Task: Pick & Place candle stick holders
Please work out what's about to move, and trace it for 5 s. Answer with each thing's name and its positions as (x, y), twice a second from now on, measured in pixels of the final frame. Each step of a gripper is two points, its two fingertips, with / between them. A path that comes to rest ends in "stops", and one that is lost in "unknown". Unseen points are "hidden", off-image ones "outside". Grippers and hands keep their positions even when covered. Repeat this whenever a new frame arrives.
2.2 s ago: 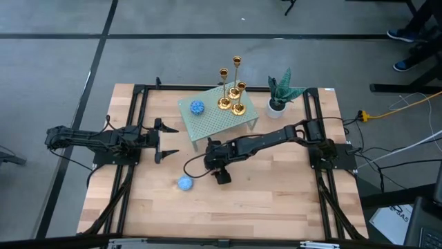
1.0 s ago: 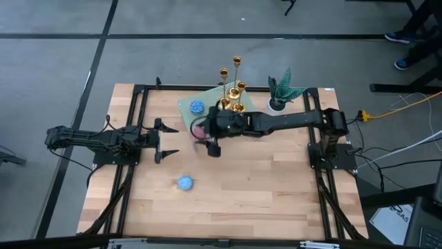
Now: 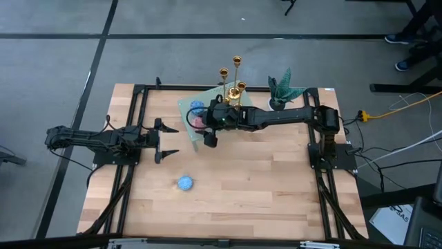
robot's right gripper: (196, 130)/(199, 117) (195, 129)/(198, 115) (196, 127)/(200, 110) (191, 136)/(193, 117) (191, 158)/(189, 138) (193, 172)/(191, 151) (192, 188)/(191, 169) (189, 192)/(187, 174) (188, 193)/(187, 175) (202, 183)/(203, 164) (244, 181)/(241, 162)

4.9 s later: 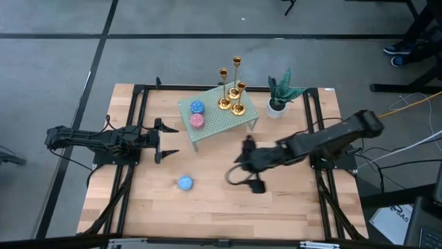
robot's left gripper: (178, 132)/(179, 150) (178, 132)/(179, 150) (178, 132)/(179, 150) (178, 132)/(179, 150) (178, 132)/(179, 150) (178, 132)/(179, 150) (178, 132)/(179, 150) (178, 132)/(179, 150) (178, 132)/(179, 150) (178, 132)/(179, 150) (180, 141)/(176, 153)
robot's right gripper: (236, 182)/(233, 162) (267, 174)/(269, 159) (270, 179)/(266, 162) (270, 173)/(265, 156) (270, 161)/(268, 143) (273, 157)/(270, 139) (272, 149)/(271, 132) (271, 142)/(273, 127) stops

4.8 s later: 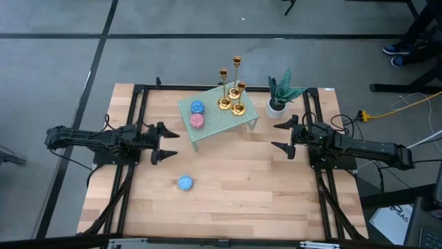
robot's left gripper: (179, 136)/(178, 152) (180, 138)/(177, 147) (179, 134)/(178, 145) (180, 134)/(179, 150) (184, 137)/(182, 155) (190, 144)/(187, 160) (195, 154)/(192, 173) (196, 163)/(192, 184) (193, 177)/(185, 197) (188, 182)/(182, 201) (187, 174)/(182, 194)

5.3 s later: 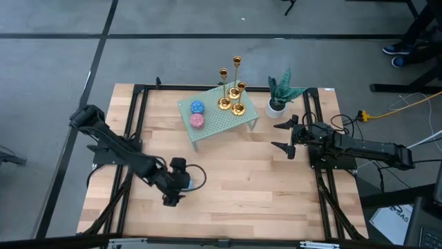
light blue candle tin: (185, 183) hidden hidden hidden hidden (192, 172) (190, 142) (182, 117) (182, 113) (185, 110) (189, 107)
robot's left gripper: (188, 173)/(185, 192) (187, 169)/(184, 187) (188, 171)/(184, 189) (186, 174)/(184, 191) (187, 177)/(186, 190) (192, 166)/(194, 179) (188, 136)/(193, 147) (178, 113)/(186, 122) (176, 111)/(184, 120) (180, 110)/(188, 119) (185, 103)/(193, 113)

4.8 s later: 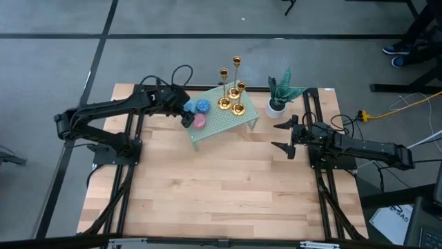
robot's left gripper: (184, 106)/(192, 115) (184, 106)/(192, 116) (184, 103)/(192, 114) (181, 97)/(190, 109) (169, 95)/(177, 108) (156, 104)/(163, 117) (171, 120)/(171, 133) (178, 137)/(174, 150) (178, 138)/(178, 151) (177, 143)/(176, 157) (177, 144)/(175, 158)

